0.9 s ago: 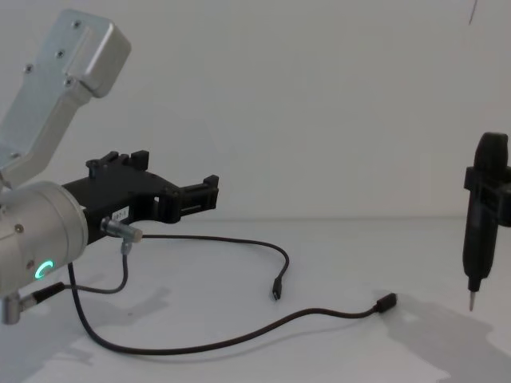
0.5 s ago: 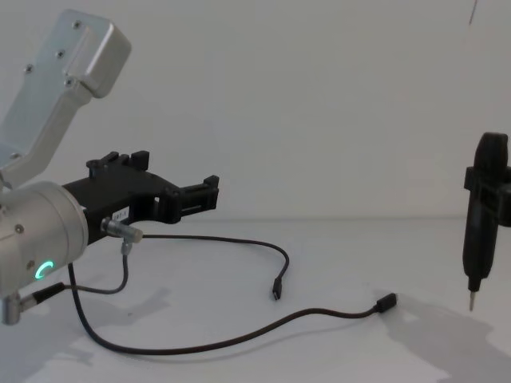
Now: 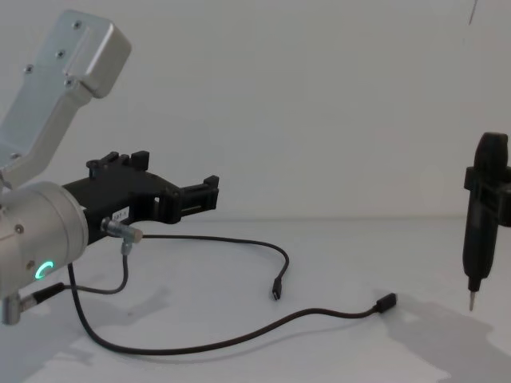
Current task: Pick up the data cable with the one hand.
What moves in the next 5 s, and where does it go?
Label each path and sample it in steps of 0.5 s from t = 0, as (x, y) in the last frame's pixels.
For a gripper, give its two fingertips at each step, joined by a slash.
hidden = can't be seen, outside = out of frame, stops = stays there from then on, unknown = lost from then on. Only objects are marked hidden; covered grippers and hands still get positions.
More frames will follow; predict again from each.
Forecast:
black data cable: (214, 305) (214, 305) (214, 305) (214, 305) (214, 305) (214, 305) (214, 305) (211, 303) (208, 300) (205, 296) (207, 279)
black tester pen: (483, 212) (483, 212) (483, 212) (483, 212) (483, 212) (483, 212) (483, 212) (483, 212) (483, 212) (483, 201) (477, 130)
left gripper: (214, 194)/(143, 162) (224, 196)/(155, 163) (256, 227)/(193, 190) (287, 257)/(231, 217) (311, 292)/(260, 252) (320, 314)/(275, 280) (322, 322)/(282, 291) (313, 318)/(290, 299) (303, 311)/(295, 304) (300, 303)/(296, 298) (304, 269)/(299, 263)
right gripper: (481, 192)/(468, 178) (481, 192)/(468, 178) (481, 192)/(468, 178) (481, 192)/(468, 178) (481, 192)/(468, 178) (481, 192)/(468, 178) (481, 192)/(468, 178) (481, 192)/(468, 178) (481, 192)/(468, 178) (483, 181)/(469, 167) (481, 105)/(466, 94)

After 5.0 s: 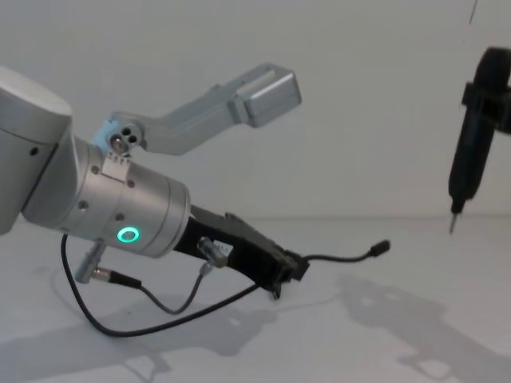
black data cable: (207, 279) (212, 248) (216, 232) (216, 227) stops
black tester pen: (477, 130) (476, 88) (486, 61) (489, 34) (485, 37) (483, 38) (481, 39) (477, 40) (474, 41) stops
left gripper: (304, 269)/(299, 263) (310, 211)/(303, 205) (308, 186)/(303, 179) (307, 179)/(303, 171) stops
right gripper: (481, 105)/(466, 94) (486, 58)/(469, 49) (501, 24)/(485, 18) outside outside outside outside (494, 1)/(480, 0) (493, 2)/(478, 0) stops

